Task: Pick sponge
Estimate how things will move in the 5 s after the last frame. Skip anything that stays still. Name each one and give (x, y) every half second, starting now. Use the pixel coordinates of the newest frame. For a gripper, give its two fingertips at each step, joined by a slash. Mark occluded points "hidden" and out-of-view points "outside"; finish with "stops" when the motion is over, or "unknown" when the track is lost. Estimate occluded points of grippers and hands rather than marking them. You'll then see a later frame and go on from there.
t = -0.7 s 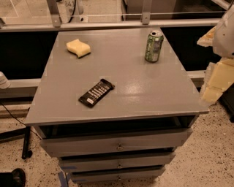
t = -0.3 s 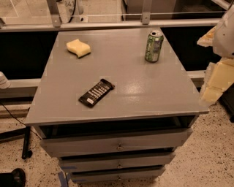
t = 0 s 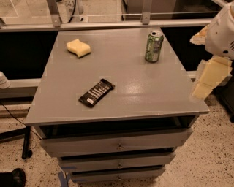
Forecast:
robot gripper with yellow fingers: (193, 100)/(190, 41) (162, 83)/(164, 30) (140, 73)/(145, 24) (125, 68)/(132, 22) (112, 65)/(122, 25) (93, 59)/(107, 24) (79, 57)/(94, 27) (70, 58)/(86, 32) (68, 60)/(83, 35) (68, 61)/(83, 38) (70, 56)/(83, 36)

